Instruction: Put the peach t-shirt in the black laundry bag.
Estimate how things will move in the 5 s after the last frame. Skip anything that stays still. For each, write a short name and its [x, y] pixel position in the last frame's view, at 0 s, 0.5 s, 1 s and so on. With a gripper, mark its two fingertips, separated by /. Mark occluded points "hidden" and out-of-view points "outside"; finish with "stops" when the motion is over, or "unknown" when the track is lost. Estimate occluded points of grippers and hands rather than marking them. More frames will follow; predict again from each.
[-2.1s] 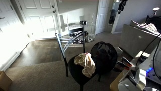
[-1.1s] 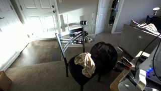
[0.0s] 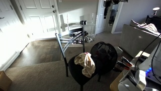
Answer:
gripper: [106, 15]/[105, 18] [106, 14]/[104, 17] [101, 18]/[100, 22] [98, 27]/[98, 31] [93, 33]/[93, 36] [92, 35]/[92, 38] [91, 35]/[92, 38] [87, 43]/[87, 46] [86, 50]/[86, 53] [86, 51]/[84, 54] [89, 54]/[86, 57]

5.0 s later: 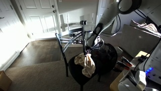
peach t-shirt: [86, 64] [86, 64] [85, 64] [86, 63] [87, 60] [88, 57] [90, 54] [92, 52] [93, 51] [93, 51] [95, 49]
gripper: [89, 54]/[86, 57] [90, 56]/[87, 59] [88, 57]/[86, 58] [87, 57]/[86, 57] [88, 51]/[88, 51] [92, 47]/[92, 47] [95, 41]/[95, 42] [98, 40]/[98, 40] [97, 41]/[96, 41] [97, 41]/[96, 41] [100, 39]/[100, 39]

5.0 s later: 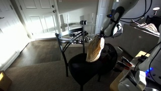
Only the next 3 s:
peach t-shirt: [95, 49] [99, 46] [103, 42] [105, 40] [106, 40] [107, 40] [109, 40]
gripper: [100, 39]/[100, 39] [104, 36]/[104, 36] [109, 32]/[109, 32] [110, 31]/[110, 31] [112, 29]/[111, 29] [113, 28]/[113, 28] [113, 29]/[111, 29]

